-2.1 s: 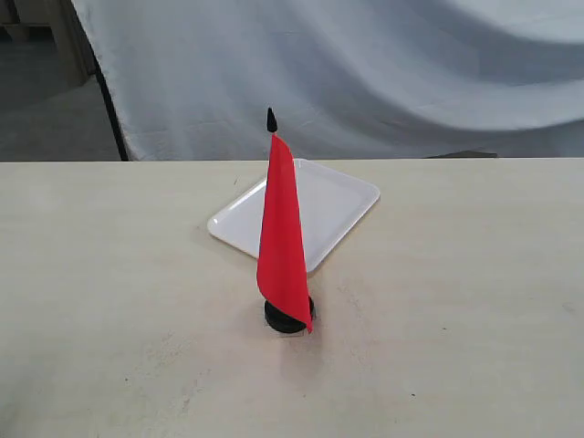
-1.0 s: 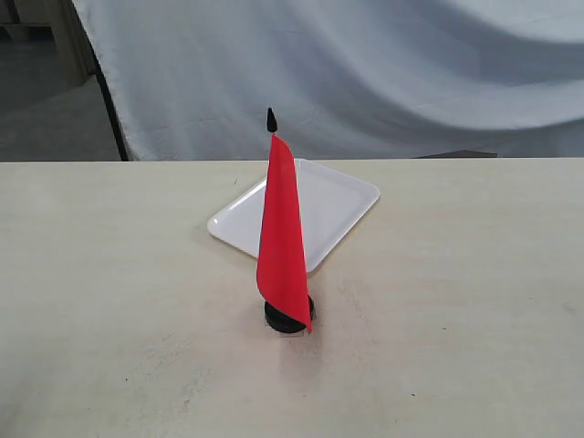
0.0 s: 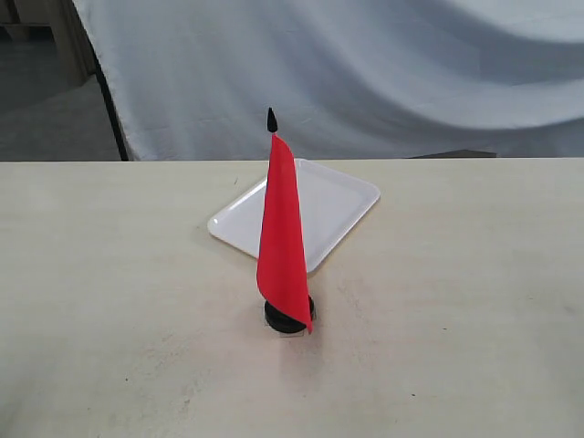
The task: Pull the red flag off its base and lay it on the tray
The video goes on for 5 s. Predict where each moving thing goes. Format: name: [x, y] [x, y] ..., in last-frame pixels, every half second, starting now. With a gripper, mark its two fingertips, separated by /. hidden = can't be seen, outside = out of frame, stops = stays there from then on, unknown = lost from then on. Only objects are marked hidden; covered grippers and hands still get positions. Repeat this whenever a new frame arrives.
red flag: [284, 234] [284, 234] [280, 234] [271, 229] [271, 217] [286, 198] [313, 167] [324, 166] [321, 175] [318, 181] [318, 181]
robot's right gripper: outside [356, 256]/[356, 256] [298, 297]/[329, 264] [276, 296]/[331, 244] [270, 258]/[276, 253] [269, 216]/[273, 214] [314, 172]/[318, 173] [311, 196]/[314, 197] [299, 198]/[309, 203] [298, 187]/[356, 197] [409, 213]/[412, 211]

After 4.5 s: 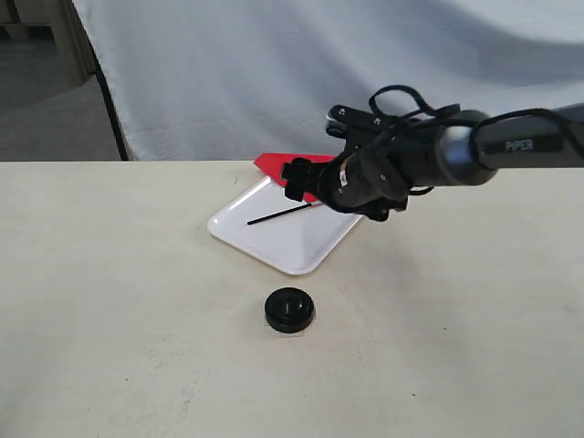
robot's right gripper: [298, 187]/[356, 197] [409, 213]/[412, 211] [394, 244]/[394, 244] outside outside outside outside outside outside stops

